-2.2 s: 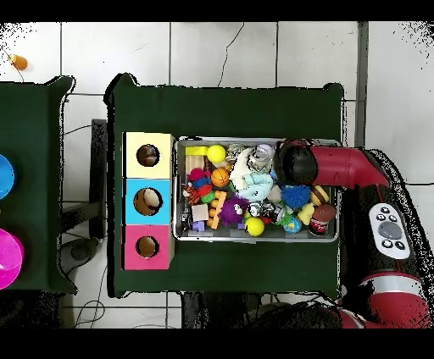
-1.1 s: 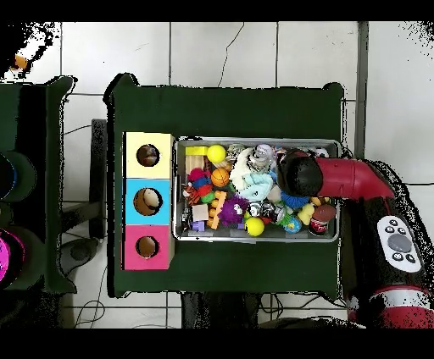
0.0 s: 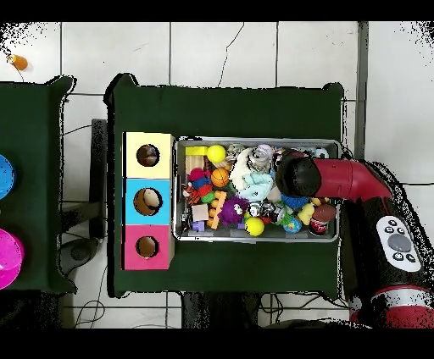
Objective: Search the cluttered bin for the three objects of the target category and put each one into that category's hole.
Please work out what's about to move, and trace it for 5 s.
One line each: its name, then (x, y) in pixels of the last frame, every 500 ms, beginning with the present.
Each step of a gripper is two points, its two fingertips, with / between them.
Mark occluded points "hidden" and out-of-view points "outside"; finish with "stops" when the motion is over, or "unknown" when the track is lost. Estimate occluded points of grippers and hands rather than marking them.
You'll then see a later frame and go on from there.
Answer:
gripper: (286, 155)/(299, 153) (285, 153)/(298, 151) (284, 147)/(297, 146) (279, 148)/(292, 146) (270, 148)/(283, 146) (271, 148)/(284, 146) (274, 148)/(287, 146) (277, 148)/(289, 145) stops

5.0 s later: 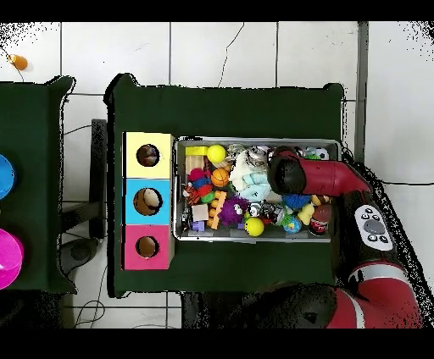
gripper: (279, 148)/(292, 147) (273, 157)/(285, 158) (275, 159)/(287, 161) (276, 156)/(289, 157) (278, 150)/(290, 150) (282, 151)/(282, 151) (279, 158)/(279, 158) (275, 165)/(275, 165) (271, 153)/(271, 153) (252, 154)/(252, 154) (217, 166)/(217, 166)

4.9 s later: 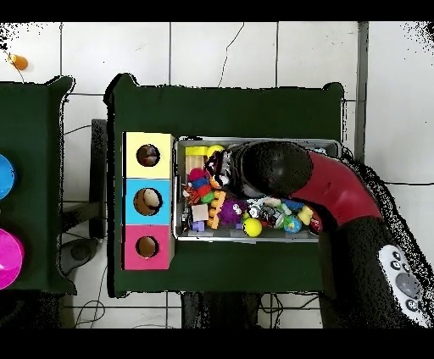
multicolored crumpled paper ball: hidden hidden hidden (152, 163) (149, 160) (150, 162) (149, 163) (142, 167) (118, 171) (122, 168) (135, 161)
gripper: (224, 164)/(224, 164) (183, 172)/(183, 172) (166, 170)/(166, 170) (163, 161)/(163, 161) (159, 157)/(159, 157) (157, 162)/(157, 162) (155, 167)/(155, 167) (136, 170)/(136, 170) (120, 172)/(120, 172) (129, 165)/(129, 165) (145, 153)/(145, 153)

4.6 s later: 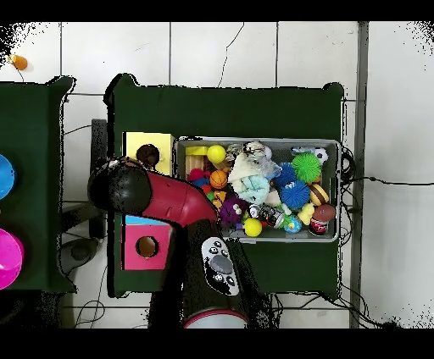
multicolored crumpled paper ball: (123, 167) (139, 159) (147, 157) (148, 156) (147, 156) (147, 156) (149, 156) (149, 156) (149, 156) (149, 156) hidden
gripper: (132, 162)/(132, 162) (146, 152)/(146, 152) (153, 152)/(153, 152) (157, 154)/(157, 154) (153, 154)/(153, 154) (150, 152)/(150, 152) (152, 151)/(154, 152) (148, 150)/(158, 151) (147, 152)/(158, 153) (144, 155)/(155, 156) (151, 145)/(151, 145)

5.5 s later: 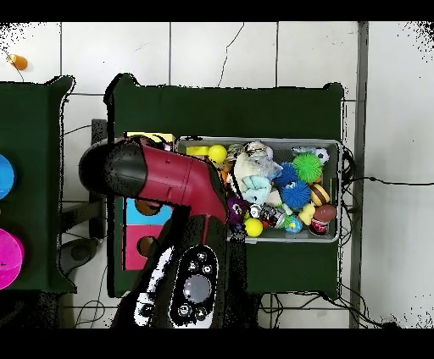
gripper: (160, 142)/(160, 142) (194, 143)/(194, 143) (229, 150)/(229, 150) (254, 170)/(254, 170) (258, 185)/(258, 185) (265, 192)/(265, 192) (282, 197)/(282, 197) (287, 201)/(287, 201) (276, 202)/(288, 201) (276, 200)/(289, 198) (278, 195)/(290, 192)

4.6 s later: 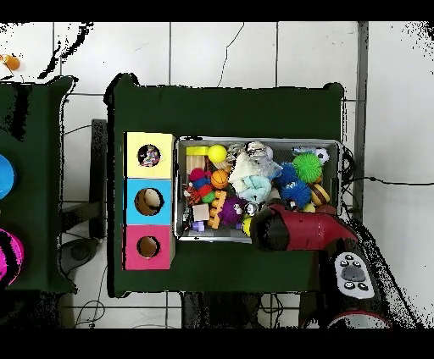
blue spiky ball: (296, 194) (297, 194) (297, 194) (297, 194) (297, 194) (297, 194) hidden (283, 193) (254, 192) (220, 195) (197, 197)
pale blue and white cloth: (251, 179) (251, 179) (251, 179) (251, 179) (251, 179) (251, 179) (251, 179) (250, 179) (245, 177) (236, 175) (237, 175)
gripper: (276, 200)/(289, 198) (280, 193)/(292, 189) (290, 184)/(303, 180) (302, 187)/(315, 184) (301, 188)/(313, 186) (299, 188)/(304, 187) (296, 184)/(296, 184) (274, 185)/(274, 185) (249, 186)/(249, 186) (217, 191)/(217, 191) (203, 194)/(204, 194)

